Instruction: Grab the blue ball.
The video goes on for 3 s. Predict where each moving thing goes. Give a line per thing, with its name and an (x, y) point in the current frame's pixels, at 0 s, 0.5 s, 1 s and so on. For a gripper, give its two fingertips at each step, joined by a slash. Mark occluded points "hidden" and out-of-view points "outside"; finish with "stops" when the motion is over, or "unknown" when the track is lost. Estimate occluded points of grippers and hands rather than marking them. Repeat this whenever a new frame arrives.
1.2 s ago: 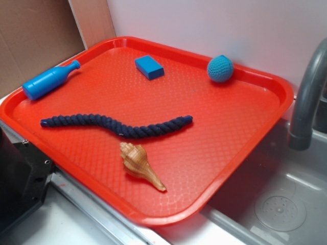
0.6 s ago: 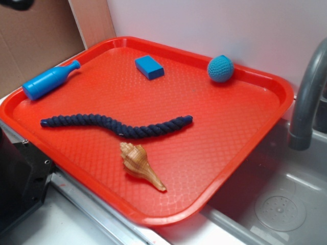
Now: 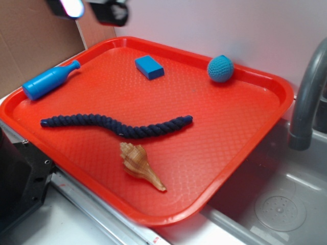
blue crocheted ball: (221, 69) (221, 69) (221, 69) (222, 71) (221, 70) (185, 46) (130, 9)
robot's right gripper: (87, 24)/(123, 30) (144, 44)/(179, 49) (184, 60)/(216, 72) (208, 70)/(235, 84) (214, 73)/(230, 82) (187, 53)/(201, 59) (127, 19)/(143, 22)

